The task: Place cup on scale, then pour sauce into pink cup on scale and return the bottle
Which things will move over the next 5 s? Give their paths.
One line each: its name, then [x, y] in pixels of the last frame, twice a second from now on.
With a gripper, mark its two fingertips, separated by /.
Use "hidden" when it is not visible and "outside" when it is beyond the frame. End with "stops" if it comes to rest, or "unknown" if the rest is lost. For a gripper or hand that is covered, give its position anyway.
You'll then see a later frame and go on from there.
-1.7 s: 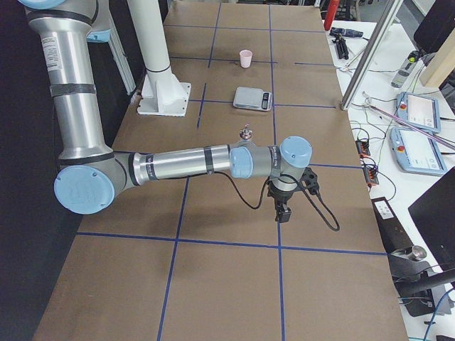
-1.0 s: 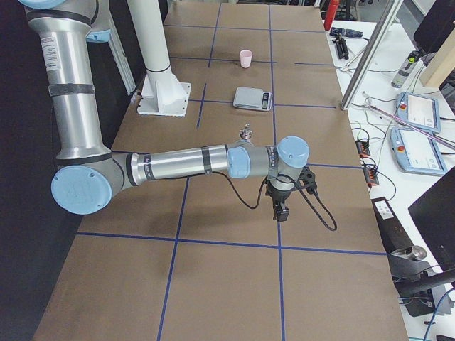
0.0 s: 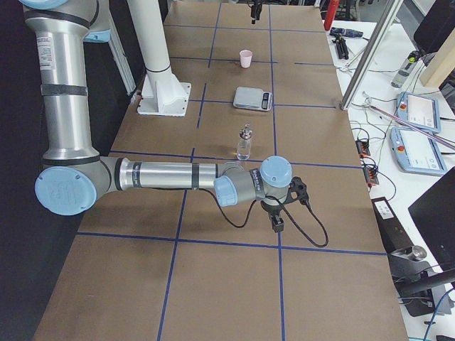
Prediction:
pink cup: [246, 59] [246, 59] [246, 59] [246, 59] [246, 59] [249, 65] [252, 72] [253, 83] [252, 87] stops
robot's left gripper: [259, 20]/[255, 24] [252, 35]/[248, 40] [251, 44]/[248, 49] [250, 50]/[246, 55] [247, 54]/[246, 55] [250, 56]/[250, 56] [253, 66]/[253, 66] [253, 79]/[253, 79] [252, 83]/[252, 83] [250, 83]/[250, 84] [250, 79]/[251, 82]
robot's right gripper: [267, 205]/[275, 227] [271, 198]/[276, 221] [271, 198]/[277, 221] [271, 199]/[276, 222] [270, 200]/[275, 222] [270, 199]/[275, 222] [271, 198]/[276, 221] [269, 198]/[274, 221] [267, 198]/[272, 221] stops

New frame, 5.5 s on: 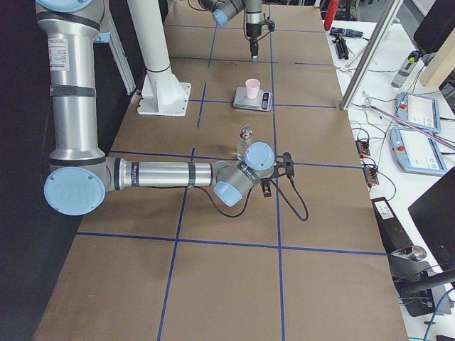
robot's left gripper: [254, 62]/[255, 65] [258, 56]/[259, 58] [263, 52]/[264, 54] stops
robot's right gripper: [264, 172]/[268, 193] [243, 152]/[246, 172] [226, 131]/[228, 150] [222, 129]/[224, 147] [227, 133]/[228, 150] [231, 134]/[232, 150] [235, 138]/[235, 154] [239, 140]/[238, 155] [240, 141]/[240, 156] [242, 142]/[241, 158] [244, 144]/[243, 159]

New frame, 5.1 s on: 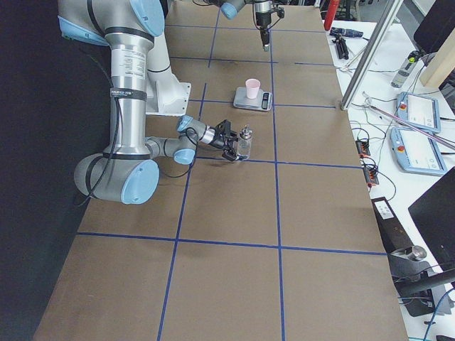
clear glass sauce bottle: [245, 144] [245, 144] [245, 144] [246, 141] [248, 132] [252, 119] [254, 108] [256, 101] [256, 98] [257, 96] [257, 95]
robot's right gripper: [244, 144]/[244, 158] [245, 142]/[245, 157] [245, 143]/[245, 157] [247, 144]/[247, 155] [250, 137]/[251, 146] [254, 123]/[256, 131] [256, 113]/[258, 119] [257, 108]/[259, 113] [258, 104]/[260, 107] [258, 103]/[261, 103] [258, 104]/[262, 102]

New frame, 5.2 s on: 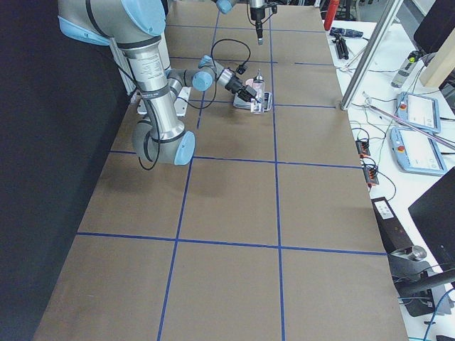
clear glass sauce bottle: [257, 94] [258, 95] [258, 97] [259, 98] [260, 99] [260, 98] [260, 96] [261, 93] [262, 91] [262, 88] [263, 86]
robot's right gripper: [258, 105]/[262, 102] [258, 105]/[262, 101] [258, 107]/[263, 101] [259, 108]/[265, 102] [260, 108]/[265, 101] [261, 107]/[266, 98] [263, 106]/[268, 96] [264, 103]/[269, 93] [266, 99]/[270, 88] [266, 96]/[271, 85] [266, 94]/[270, 82]

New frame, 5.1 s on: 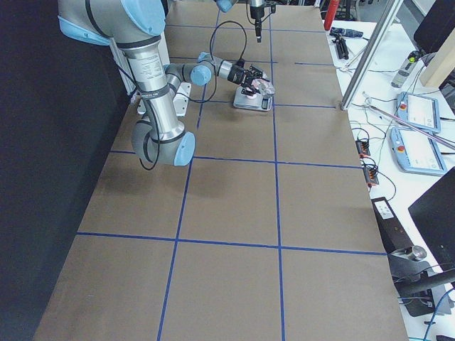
clear glass sauce bottle: [263, 85] [263, 86] [262, 86] [262, 86] [260, 86] [258, 87] [257, 100] [255, 114] [254, 127] [253, 136] [252, 140]
robot's right gripper: [265, 94]/[270, 82] [266, 93]/[270, 82] [265, 93]/[270, 83] [263, 97]/[268, 89] [260, 99]/[264, 96] [257, 100]/[261, 102] [256, 110]/[258, 115] [257, 122]/[256, 130] [256, 135]/[254, 144] [256, 141]/[255, 150] [256, 143]/[254, 152]

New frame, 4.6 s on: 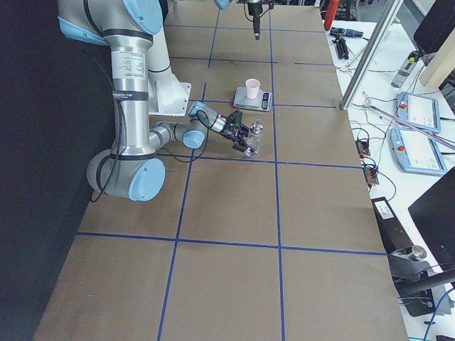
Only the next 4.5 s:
robot's left gripper: [259, 36]/[258, 41] [259, 36]/[258, 40] [259, 36]/[258, 40] [259, 36]/[258, 40] [259, 36]/[258, 40] [259, 36]/[258, 40] [259, 36]/[258, 40] [259, 36]/[258, 40] [257, 35]/[256, 40] [259, 25]/[256, 31]
robot's right gripper: [256, 142]/[255, 151] [256, 143]/[254, 152] [253, 143]/[252, 153] [252, 143]/[250, 152] [251, 140]/[249, 153] [248, 139]/[246, 152] [238, 139]/[236, 153] [227, 152]/[226, 167] [233, 167]/[233, 183] [247, 189]/[250, 209]

